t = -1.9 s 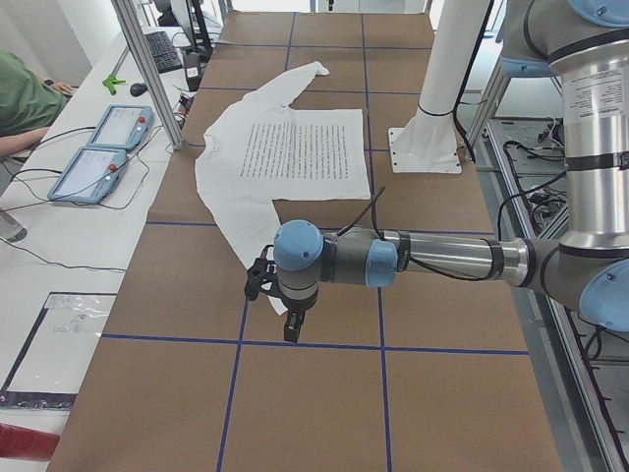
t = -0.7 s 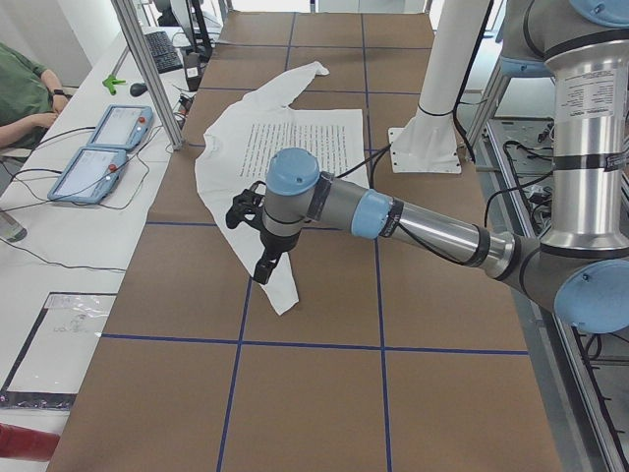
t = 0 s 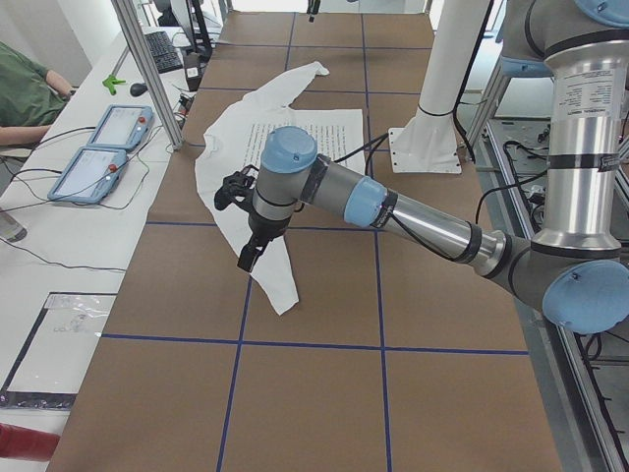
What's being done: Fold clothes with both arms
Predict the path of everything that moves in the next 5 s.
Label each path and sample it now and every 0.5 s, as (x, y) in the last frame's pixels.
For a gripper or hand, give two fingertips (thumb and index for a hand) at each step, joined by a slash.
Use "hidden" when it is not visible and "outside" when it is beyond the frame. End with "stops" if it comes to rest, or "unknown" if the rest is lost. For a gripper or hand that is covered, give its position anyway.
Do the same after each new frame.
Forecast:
hand on the right: outside outside outside outside outside outside (48, 106)/(55, 110) (28, 101)/(36, 104) (8, 96)/(17, 98) (3, 97)/(11, 99) (1, 99)/(8, 101)
robot's right gripper: (311, 22)/(308, 14) (314, 54)/(314, 46) (317, 62)/(317, 55) (317, 65)/(317, 58) (315, 67)/(315, 61) (315, 67)/(315, 62) (315, 66)/(315, 64) (314, 63)/(314, 63) (306, 49)/(306, 49) (288, 32)/(288, 32) (270, 25)/(270, 25)

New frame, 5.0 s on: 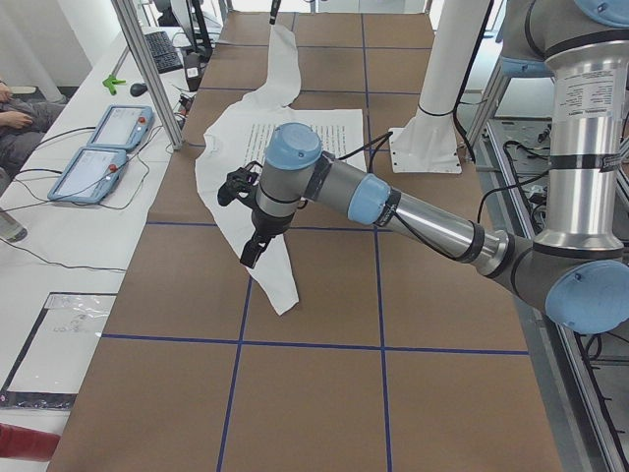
hand on the left: (27, 115)/(32, 122) (29, 116)/(34, 122) (31, 117)/(36, 123) (28, 113)/(33, 121) outside outside (17, 117)/(21, 123) (16, 130)/(20, 136) (60, 108)/(66, 113) (107, 82)/(116, 86) (108, 82)/(117, 86)
hand on the right: (1, 99)/(8, 101) (1, 100)/(9, 102) (2, 101)/(10, 103) (1, 98)/(8, 100) (2, 96)/(9, 98) (10, 97)/(18, 100) (22, 98)/(31, 103) (40, 105)/(49, 109) (51, 100)/(56, 105) (61, 94)/(62, 101) (66, 90)/(69, 97)
robot's left gripper: (250, 265)/(270, 238) (249, 266)/(269, 238) (248, 266)/(268, 239) (248, 267)/(268, 239) (247, 266)/(267, 238) (247, 267)/(267, 239) (247, 267)/(268, 239) (230, 250)/(253, 225) (227, 261)/(251, 236) (239, 303)/(260, 276) (252, 312)/(268, 287)
robot's right gripper: (269, 25)/(269, 25) (257, 33)/(257, 33) (247, 81)/(247, 80) (249, 126)/(249, 125) (251, 136)/(251, 136) (251, 143)/(251, 143) (246, 146)/(252, 135) (244, 126)/(250, 112) (255, 81)/(257, 68) (275, 48)/(273, 37) (288, 34)/(284, 23)

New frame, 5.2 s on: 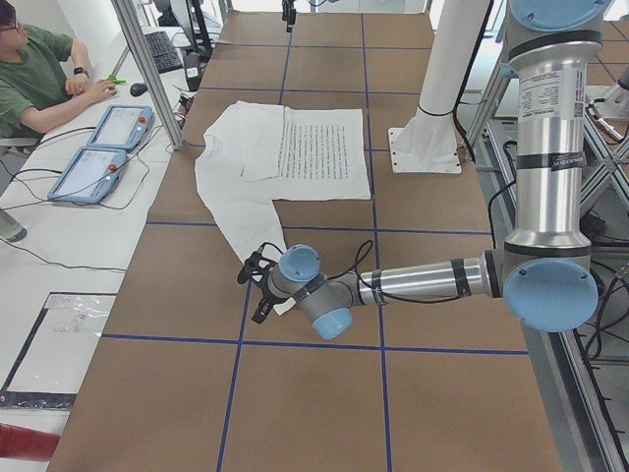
hand on the left: (108, 83)/(117, 87) (112, 82)/(121, 86) (116, 81)/(124, 85) (117, 81)/(125, 85) (117, 81)/(125, 85) (112, 79)/(120, 83) (105, 76)/(112, 81) stops
hand on the right: (68, 88)/(72, 95) (74, 89)/(77, 95) (80, 89)/(83, 95) (81, 89)/(84, 95) (81, 89)/(84, 95) (84, 85)/(87, 92) (88, 79)/(93, 85) (92, 74)/(97, 81) stops
robot's left gripper: (256, 314)/(272, 289) (272, 314)/(282, 296) (275, 317)/(284, 299) (277, 316)/(283, 303) (277, 316)/(282, 304) (278, 315)/(283, 303) (279, 313)/(284, 303) (281, 307)/(281, 306) (276, 286)/(276, 286) (252, 257)/(253, 256) (233, 199)/(233, 199)

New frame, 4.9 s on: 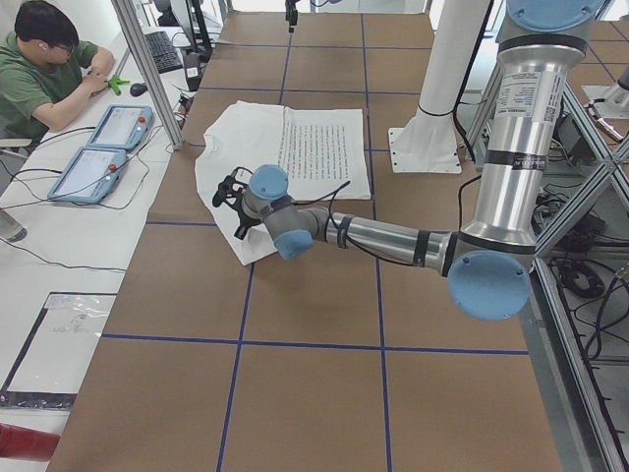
white long-sleeve printed shirt: (273, 165) (275, 161) (277, 157) stops
robot's left gripper: (238, 212)/(238, 211) (230, 156)/(230, 156) (237, 117)/(238, 117) (256, 100)/(256, 100) (273, 104)/(273, 104) (277, 106)/(277, 106) (277, 106)/(277, 106) (275, 108)/(278, 95) (279, 116)/(284, 100) (298, 147)/(304, 130) (334, 177)/(337, 157)
robot's right gripper: (291, 34)/(288, 22) (291, 34)/(288, 23) (291, 34)/(288, 23) (291, 34)/(288, 23) (291, 34)/(289, 23) (291, 35)/(289, 24) (291, 35)/(288, 24) (290, 36)/(288, 25) (294, 49)/(294, 39) (322, 69)/(323, 60) (348, 85)/(350, 75)

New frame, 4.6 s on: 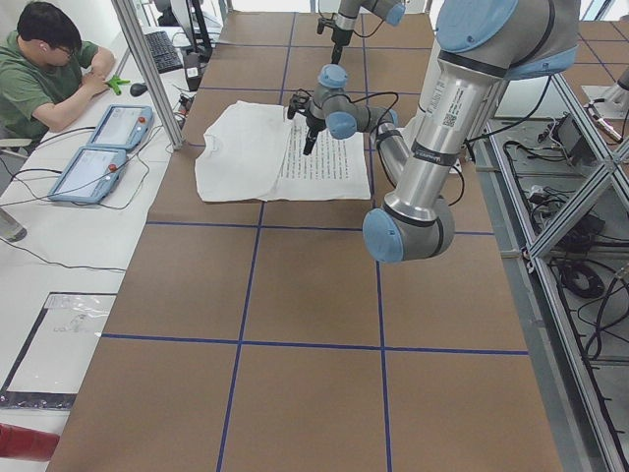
robot's left gripper: (305, 153)/(310, 135) (344, 185)/(345, 165) (362, 199)/(360, 181) (362, 200)/(360, 187) (361, 199)/(359, 187) (362, 198)/(360, 190) (363, 189)/(363, 188) (367, 172)/(367, 172) (368, 167)/(368, 167) stops
robot's right gripper: (330, 75)/(332, 65) (351, 86)/(353, 76) (353, 86)/(355, 77) (352, 87)/(354, 77) (353, 87)/(354, 77) (353, 87)/(354, 78) (353, 88)/(355, 78) (357, 92)/(358, 83) (353, 101)/(354, 94) (353, 104)/(354, 98) (355, 107)/(355, 101)

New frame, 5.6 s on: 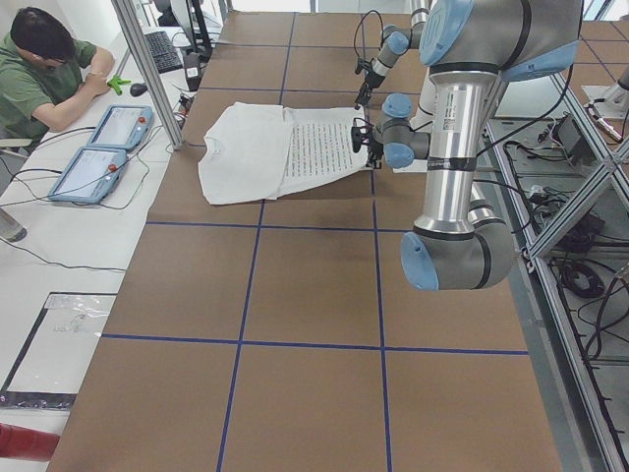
white long-sleeve printed shirt: (278, 150) (278, 150) (278, 150) (278, 150) (279, 149) (287, 148) (294, 147) (293, 150) (286, 155) stops
robot's left gripper: (368, 166)/(368, 166) (368, 166)/(368, 165) (368, 165)/(368, 164) (368, 163)/(368, 163) (368, 160)/(368, 160) (381, 133)/(381, 133) (368, 116)/(368, 115) (313, 127)/(313, 126) (274, 153)/(274, 153) (258, 179)/(258, 178) (255, 190)/(255, 189)
robot's right gripper: (356, 110)/(356, 104) (356, 111)/(356, 105) (356, 111)/(356, 106) (357, 110)/(357, 108) (355, 103)/(355, 103) (361, 64)/(361, 63) (348, 40)/(348, 40) (312, 40)/(312, 40) (277, 63)/(278, 63) (263, 86)/(263, 86) (262, 97)/(262, 97)

